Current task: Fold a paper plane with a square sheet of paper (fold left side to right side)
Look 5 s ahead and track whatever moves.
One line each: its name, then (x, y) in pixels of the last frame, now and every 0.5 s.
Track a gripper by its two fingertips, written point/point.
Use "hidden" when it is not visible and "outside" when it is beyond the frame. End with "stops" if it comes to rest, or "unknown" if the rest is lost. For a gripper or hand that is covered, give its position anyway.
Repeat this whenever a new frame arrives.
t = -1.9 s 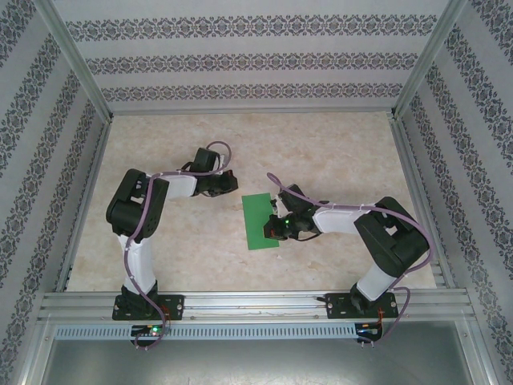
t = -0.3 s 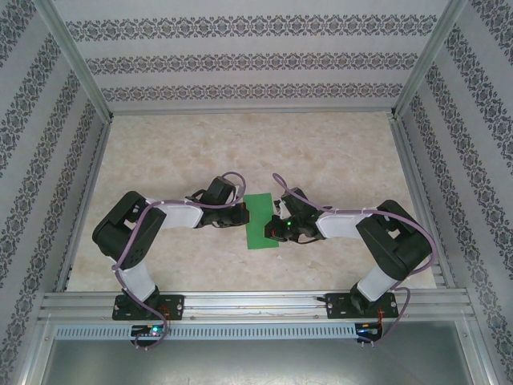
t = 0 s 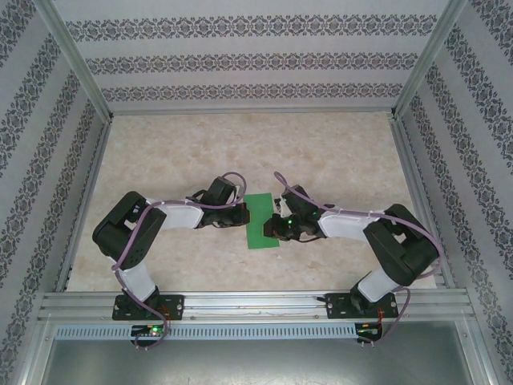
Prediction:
robot's left gripper: (249, 219)/(249, 219) (249, 219)/(249, 219) (249, 219)/(249, 219) (249, 219)/(249, 219) (249, 219)/(249, 219) (249, 219)/(249, 219) (249, 219)/(249, 219) (247, 215)/(251, 215) (236, 206)/(245, 208) (248, 231)/(260, 240) (269, 240)/(282, 252)
robot's right gripper: (264, 234)/(267, 235) (274, 233)/(282, 236) (272, 240)/(280, 243) (271, 240)/(278, 243) (269, 234)/(275, 237) (267, 223)/(272, 226) (269, 217)/(272, 219) stops

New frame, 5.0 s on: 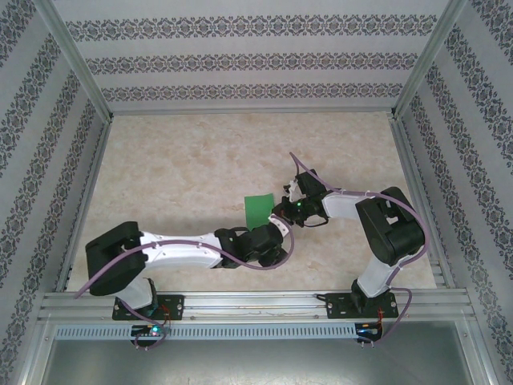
robot's left gripper: (269, 240)/(282, 252) (268, 236)/(280, 247) (273, 240)/(273, 240) (269, 239)/(269, 239) (265, 236)/(265, 236) (264, 233)/(264, 233) (263, 234)/(263, 234) (262, 233)/(262, 233) (256, 230)/(256, 230) stops
robot's right gripper: (270, 220)/(270, 220) (270, 220)/(270, 220) (270, 220)/(270, 220) (281, 197)/(289, 201) (297, 208)/(303, 211) (286, 240)/(286, 240) (276, 243)/(276, 243) stops

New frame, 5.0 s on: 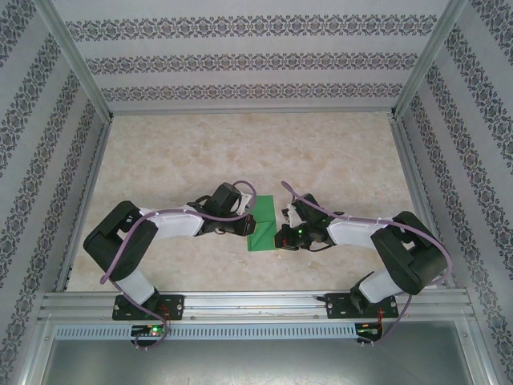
robot's left gripper: (254, 228)/(254, 228) (252, 227)/(252, 227) (250, 226)/(250, 226) (250, 227)/(250, 227) (251, 227)/(251, 227) (251, 227)/(251, 227) (251, 227)/(251, 227) (251, 226)/(251, 226) (251, 226)/(251, 226) (250, 208)/(253, 209) (251, 235)/(251, 235)
robot's right gripper: (275, 246)/(275, 246) (275, 246)/(275, 246) (275, 246)/(275, 246) (274, 246)/(274, 246) (274, 244)/(274, 244) (262, 229)/(262, 229) (258, 228)/(258, 228) (261, 229)/(261, 229) stops

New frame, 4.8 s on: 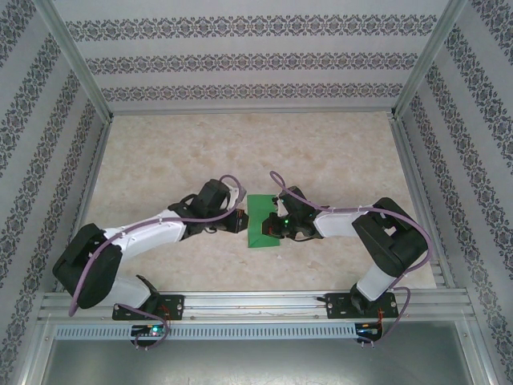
robot's left gripper: (248, 222)/(248, 222) (258, 239)/(258, 239) stops
robot's right gripper: (262, 232)/(262, 232) (262, 232)/(262, 232) (262, 232)/(262, 232) (262, 232)/(262, 232) (262, 230)/(262, 230) (258, 234)/(258, 234) (257, 236)/(257, 236) (259, 234)/(259, 234) (267, 228)/(267, 228) (278, 220)/(278, 220) (277, 215)/(277, 215)

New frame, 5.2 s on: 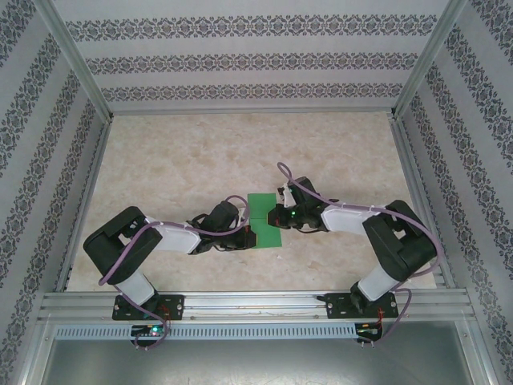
robot's left gripper: (256, 242)/(256, 242) (258, 240)/(258, 240) (266, 235)/(266, 235) (265, 237)/(265, 237) (258, 243)/(258, 243) (253, 245)/(253, 245) (242, 239)/(248, 239) (239, 225)/(248, 223) (252, 222)/(257, 221) (252, 218)/(252, 218) (250, 217)/(250, 217)
robot's right gripper: (268, 221)/(268, 221) (270, 222)/(270, 222) (269, 223)/(269, 223) (269, 223)/(269, 223) (270, 223)/(270, 223) (270, 223)/(270, 223) (268, 216)/(274, 218) (281, 206)/(299, 211) (283, 213)/(300, 219) (279, 218)/(289, 222) (265, 212)/(275, 217)

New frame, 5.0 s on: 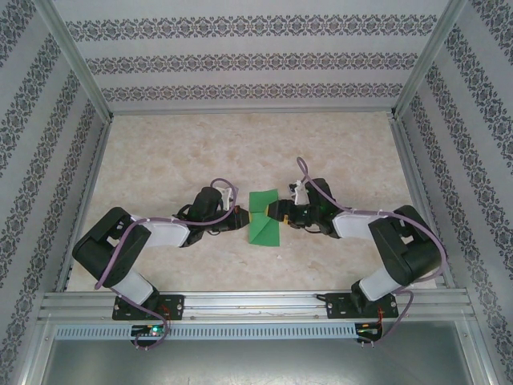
green paper: (264, 217) (264, 217) (264, 215) (266, 203) (270, 177) (262, 172) (256, 175) (256, 176) (246, 180) (232, 189) hidden
robot's left gripper: (251, 217)/(251, 217) (250, 217)/(250, 217) (244, 215)/(249, 214) (224, 200)/(237, 200) (224, 194)/(235, 196) (238, 193)/(246, 194) (242, 191)/(246, 191) (243, 190)/(243, 190) (238, 191)/(238, 191) (222, 202)/(222, 202) (211, 210)/(211, 210)
robot's right gripper: (266, 213)/(276, 218) (260, 213)/(267, 217) (263, 213)/(263, 214) (266, 195)/(266, 195) (276, 174)/(276, 174) (266, 175)/(266, 175) (261, 177)/(261, 177) (262, 179)/(262, 179) (280, 181)/(284, 181) (303, 196)/(327, 200) (313, 197)/(337, 204)

